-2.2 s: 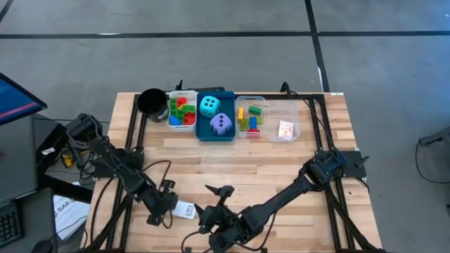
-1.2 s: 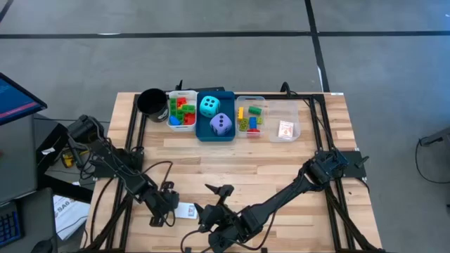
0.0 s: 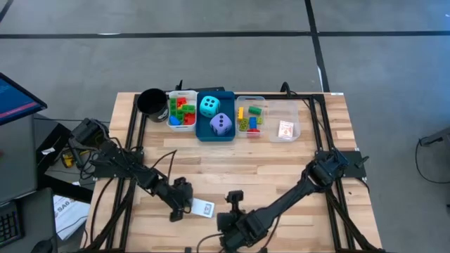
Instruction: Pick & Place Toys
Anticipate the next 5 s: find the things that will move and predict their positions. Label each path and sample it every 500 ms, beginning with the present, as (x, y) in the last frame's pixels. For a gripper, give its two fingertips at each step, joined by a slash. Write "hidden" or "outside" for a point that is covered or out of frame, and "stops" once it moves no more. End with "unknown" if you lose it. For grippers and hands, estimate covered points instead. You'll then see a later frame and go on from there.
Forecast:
robot's left gripper: (190, 207)/(190, 207) (195, 207)/(195, 207) (195, 207)/(195, 207) (200, 211)/(200, 211) (200, 218)/(200, 218) (200, 219)/(200, 219) (201, 218)/(201, 218) (203, 215)/(203, 215) (204, 215)/(204, 215) (203, 215)/(203, 215) (199, 221)/(199, 221)
robot's right gripper: (224, 217)/(224, 197) (223, 227)/(224, 206) (222, 231)/(223, 209) (214, 250)/(220, 224) (262, 239)/(271, 212) (265, 221)/(275, 202) (252, 216)/(262, 199) (224, 218)/(227, 199) (225, 218)/(230, 201) (205, 228)/(209, 208) (202, 217)/(209, 199)

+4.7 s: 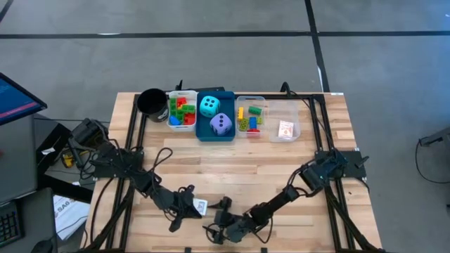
white card box: (196, 205) (195, 206) (195, 204) (196, 204) (197, 205) (198, 202) (219, 183) (257, 144) (280, 121) (284, 121) (276, 127)
robot's left gripper: (201, 218)/(201, 218) (199, 222)/(199, 222) (199, 221)/(199, 221) (198, 222)/(198, 222) (198, 221)/(198, 221) (195, 203)/(195, 203) (170, 188)/(170, 188) (175, 179)/(175, 179) (176, 178)/(176, 178) stops
robot's right gripper: (202, 224)/(208, 205) (202, 213)/(210, 196) (198, 212)/(204, 194) (197, 215)/(201, 197) (197, 213)/(200, 200) (195, 211)/(198, 198) (214, 197)/(220, 183) (258, 148)/(271, 140) (275, 125)/(288, 123) (282, 120)/(295, 121) (279, 121)/(296, 121)

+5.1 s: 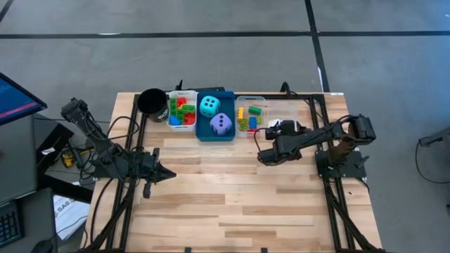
robot's left gripper: (176, 175)/(176, 175) (177, 173)/(177, 173) (176, 174)/(176, 174) (173, 176)/(173, 176) (171, 172)/(171, 172) (167, 172)/(167, 172) (166, 170)/(166, 170) (166, 169)/(166, 169) (167, 170)/(167, 170) (170, 172)/(170, 172) (172, 175)/(172, 175)
robot's right gripper: (278, 121)/(296, 121) (233, 191)/(241, 174) (239, 230)/(239, 207) (265, 241)/(260, 216) (294, 207)/(280, 187) (285, 189)/(270, 173) (297, 183)/(279, 167) (300, 173)/(286, 157) (289, 171)/(281, 154) stops

